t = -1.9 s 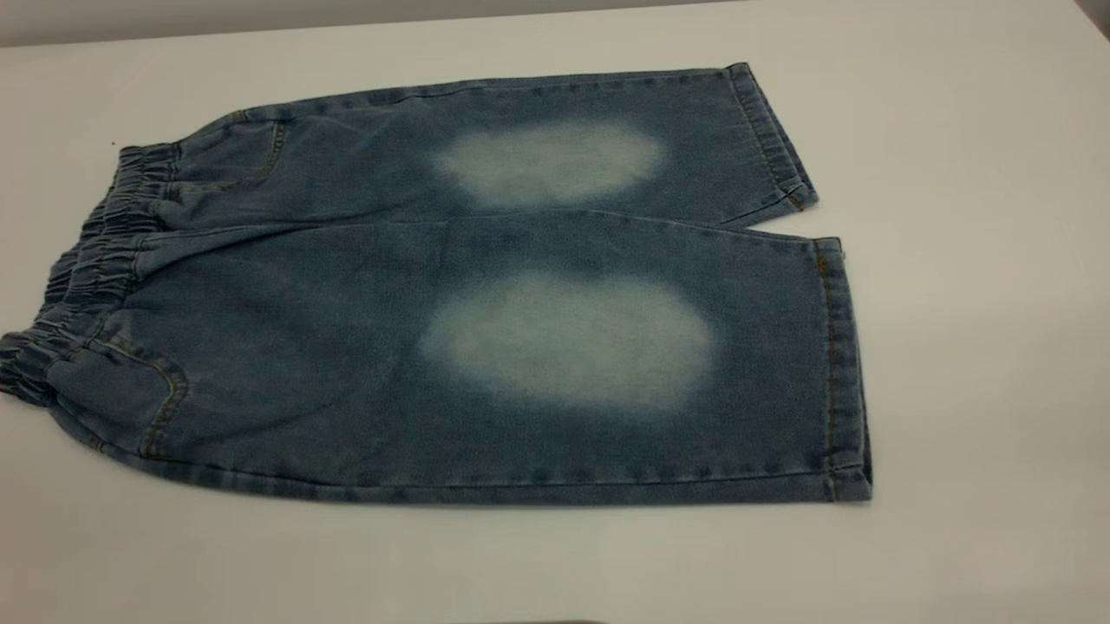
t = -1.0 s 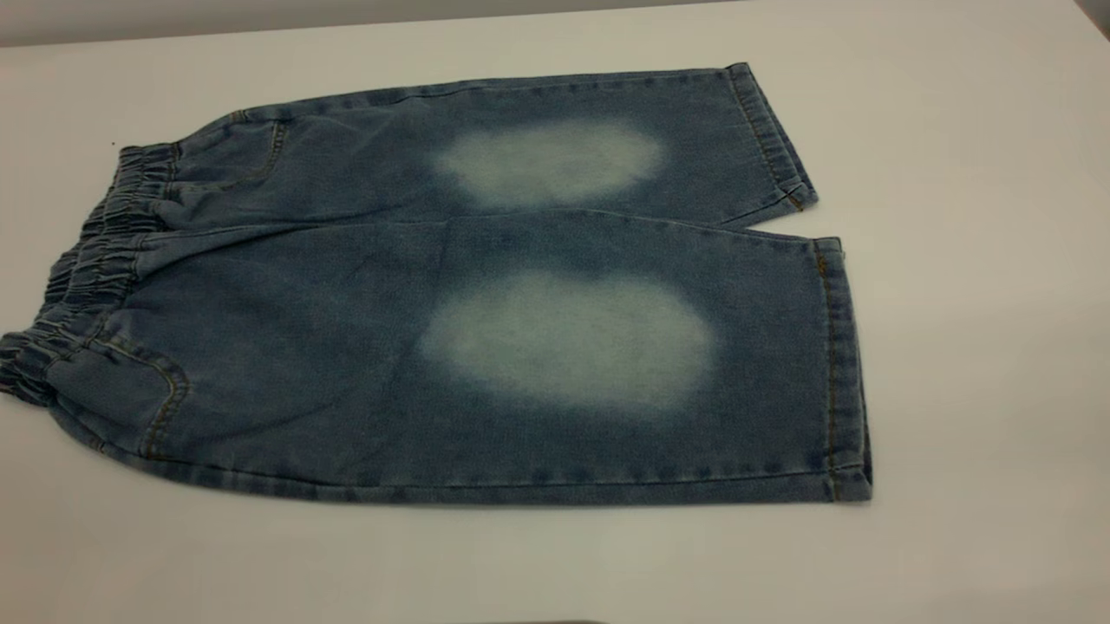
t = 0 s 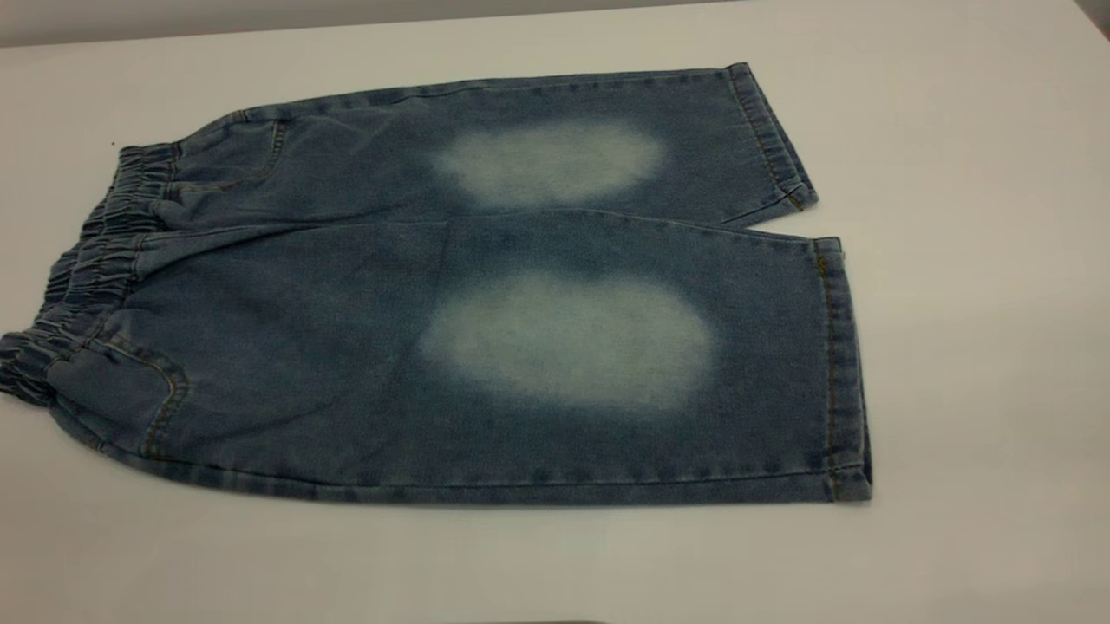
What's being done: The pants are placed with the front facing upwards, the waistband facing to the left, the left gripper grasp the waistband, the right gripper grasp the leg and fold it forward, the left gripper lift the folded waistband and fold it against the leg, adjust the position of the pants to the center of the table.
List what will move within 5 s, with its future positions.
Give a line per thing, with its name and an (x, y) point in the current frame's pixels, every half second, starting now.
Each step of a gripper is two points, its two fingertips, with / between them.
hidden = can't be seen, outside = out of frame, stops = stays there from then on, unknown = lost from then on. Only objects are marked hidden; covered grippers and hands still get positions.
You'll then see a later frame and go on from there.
robot's left gripper: outside outside outside outside/(37, 301) outside/(60, 374) (22, 411)/(104, 390) (55, 401)/(72, 397) (45, 292)/(62, 290) (62, 268)/(79, 267) (61, 269)/(78, 268) (55, 279)/(72, 278)
robot's right gripper: outside outside outside (1058, 186)/outside (1058, 179)/outside (1058, 177)/outside (1032, 230)/(1107, 268) (885, 367)/(944, 418) (835, 468)/(888, 526) (756, 495)/(808, 546) (726, 430)/(775, 472)

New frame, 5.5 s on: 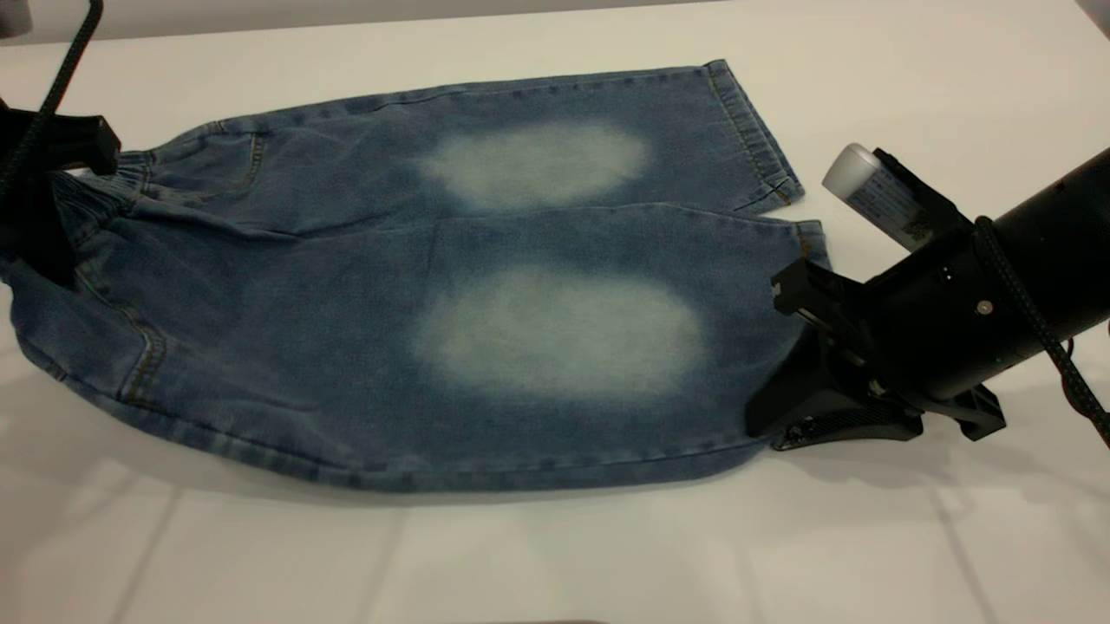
blue denim pants: (427, 283) (413, 280) (408, 270) (421, 236) (419, 214) (416, 208) (410, 190) (406, 177) (401, 174) stops
robot's left gripper: (54, 281)/(71, 279) (29, 280)/(47, 279) outside (78, 131)/(94, 124) (123, 165)/(135, 154) (112, 228)/(120, 216) (136, 215)/(142, 203) (149, 208)/(157, 193) (130, 159)/(156, 108) (130, 96)/(162, 47) (57, 104)/(117, 82)
robot's right gripper: (762, 421)/(771, 428) (781, 379)/(783, 381) (805, 273)/(808, 275) (717, 109)/(719, 111) (661, 75)/(664, 77) (685, 55)/(687, 57) (657, 48)/(659, 51) (671, 32)/(673, 37) (720, 7)/(727, 35) outside/(713, 34) (691, 50)/(705, 83)

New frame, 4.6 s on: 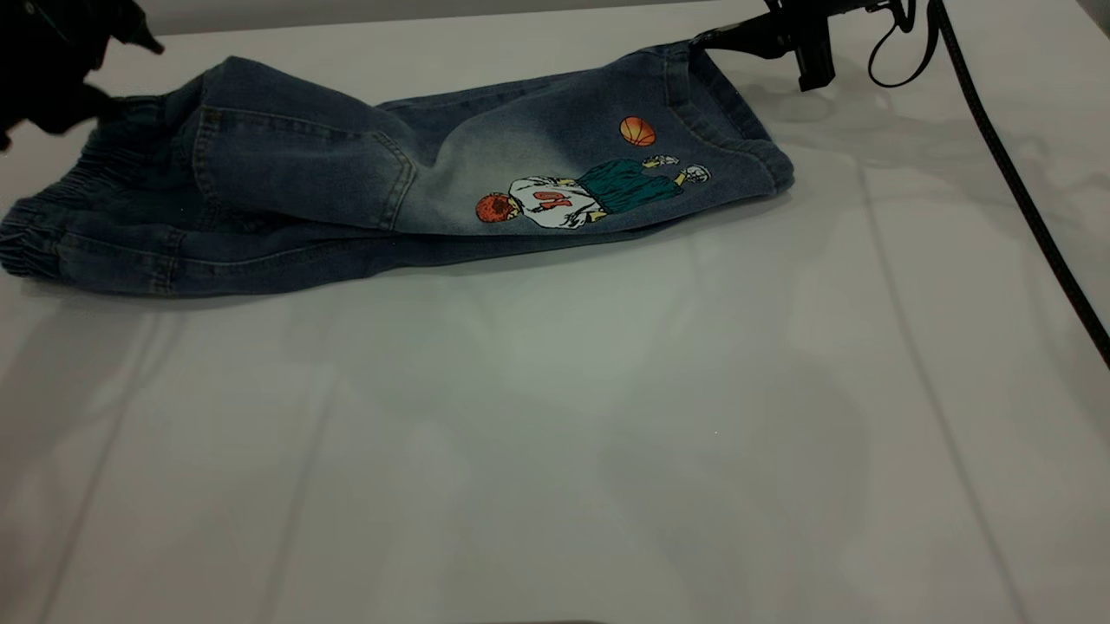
blue denim pants: (395, 173) (395, 178) (395, 179) (395, 179) (395, 179) (395, 179) (401, 174) (408, 169) (435, 148) (481, 133) (509, 131)
robot's left gripper: (131, 85)/(165, 39) (39, 111)/(102, 91) outside outside/(30, 191) outside/(67, 194) (12, 273)/(79, 224) (34, 312)/(85, 275) (48, 216)/(60, 209) outside outside outside
robot's right gripper: outside/(711, 35) (689, 54)/(704, 88) (685, 61)/(701, 94) (683, 61)/(699, 94) (683, 61)/(699, 94) (683, 61)/(699, 94) (683, 61)/(699, 94) outside/(615, 24) (464, 109)/(493, 131) (432, 186)/(462, 204) (610, 138)/(638, 152)

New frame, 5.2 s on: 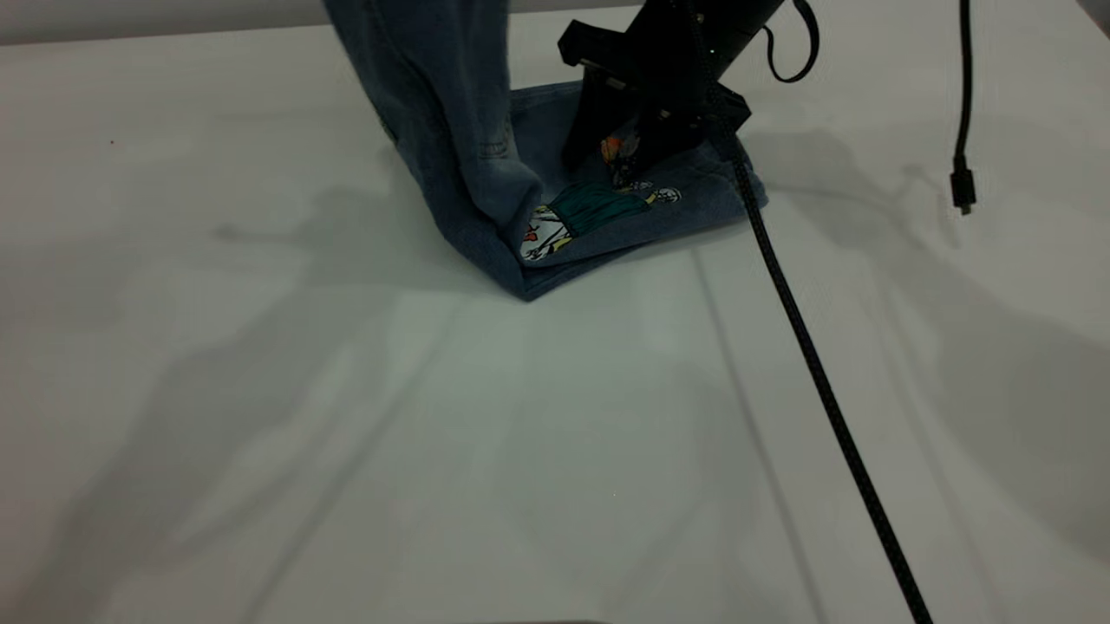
blue denim pants: (520, 132) (553, 142) (585, 148) (620, 151) (627, 160) (625, 169) (622, 179) stops
robot's left gripper: outside outside (671, 42)/(688, 43) outside outside stops
robot's right gripper: (593, 161)/(622, 174) outside outside outside (637, 5)/(672, 0) (660, 191)/(696, 174) (603, 244)/(647, 247) (621, 76)/(670, 75) outside outside outside

